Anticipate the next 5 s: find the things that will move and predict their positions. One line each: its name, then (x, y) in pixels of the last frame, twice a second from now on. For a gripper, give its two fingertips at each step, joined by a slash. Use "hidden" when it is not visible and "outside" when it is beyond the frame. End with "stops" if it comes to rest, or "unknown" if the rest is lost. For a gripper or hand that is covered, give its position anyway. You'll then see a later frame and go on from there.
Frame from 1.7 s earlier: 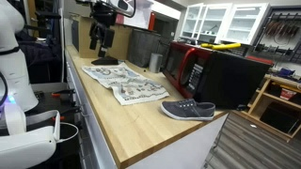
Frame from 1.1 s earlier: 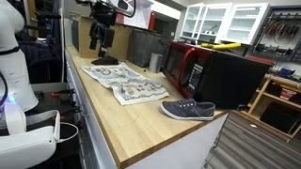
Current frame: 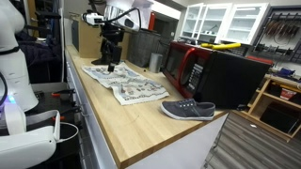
gripper: (112, 71)/(104, 64) (114, 83)/(109, 76) (123, 93)/(119, 86) (129, 101)/(125, 93) (128, 104)/(123, 94) (129, 106)/(124, 95) (125, 111)/(121, 100) (118, 107)/(117, 95) (116, 100)/(117, 95) (121, 95)/(121, 95) (132, 81)/(132, 81)

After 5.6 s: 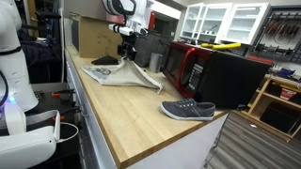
white patterned cloth: (123, 76) (118, 73) (111, 70) (105, 68) (104, 69) stops
gripper: (124, 63)/(124, 63) (111, 58)/(111, 58) (99, 54)/(99, 54) (89, 50)/(89, 50) (85, 48)/(81, 47) (105, 46)/(95, 43) (121, 57)/(111, 52) (125, 62)/(117, 57) (128, 65)/(120, 60) (124, 70)/(116, 65) (121, 71)/(117, 69)

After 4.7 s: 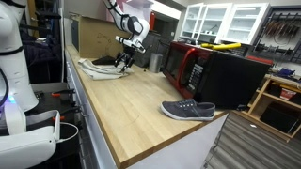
gripper: (123, 71)/(116, 67) (121, 71)/(119, 70) (123, 71)/(122, 70) (123, 71)/(120, 70) (126, 71)/(119, 68) (128, 70)/(119, 66) (127, 68)/(117, 64) (122, 68)/(117, 66) (118, 68)/(118, 68) (118, 68)/(118, 68) (117, 63)/(116, 63)

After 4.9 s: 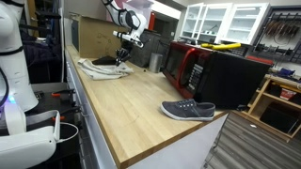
white patterned cloth: (104, 70) (105, 69) (107, 67) (108, 66) (108, 65) (108, 65) (108, 65) (106, 69) stops
gripper: (117, 66)/(117, 66) (115, 56)/(115, 56) (112, 49)/(112, 49) (114, 43)/(114, 43) (114, 42)/(114, 42) (114, 41)/(114, 41) (112, 38)/(112, 38) (122, 41)/(121, 37) (130, 55)/(125, 49) (133, 67)/(125, 61) (137, 72)/(128, 67)

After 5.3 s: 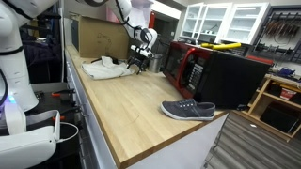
white patterned cloth: (106, 69) (106, 70) (107, 70) (114, 72) (120, 73) (122, 73) (121, 73) (120, 73) (118, 73) (116, 74) (116, 74)
gripper: (137, 75)/(127, 70) (131, 75)/(127, 72) (131, 73)/(131, 73) (140, 74)/(139, 74) (145, 72)/(145, 72) (146, 69)/(146, 69) (143, 68)/(142, 68) (133, 64)/(133, 64) (122, 67)/(122, 66) (109, 73)/(107, 72) (114, 71)/(103, 67)

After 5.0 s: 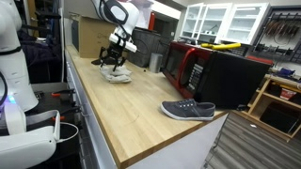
gripper: (114, 71)/(103, 67) (120, 65)/(108, 58) (124, 66)/(114, 60) (130, 71)/(122, 65) (134, 74)/(126, 69) (132, 75)/(129, 72) (130, 72)/(130, 72) (127, 65)/(127, 65) (116, 62)/(116, 61) (100, 57)/(99, 57) (93, 55)/(87, 51)

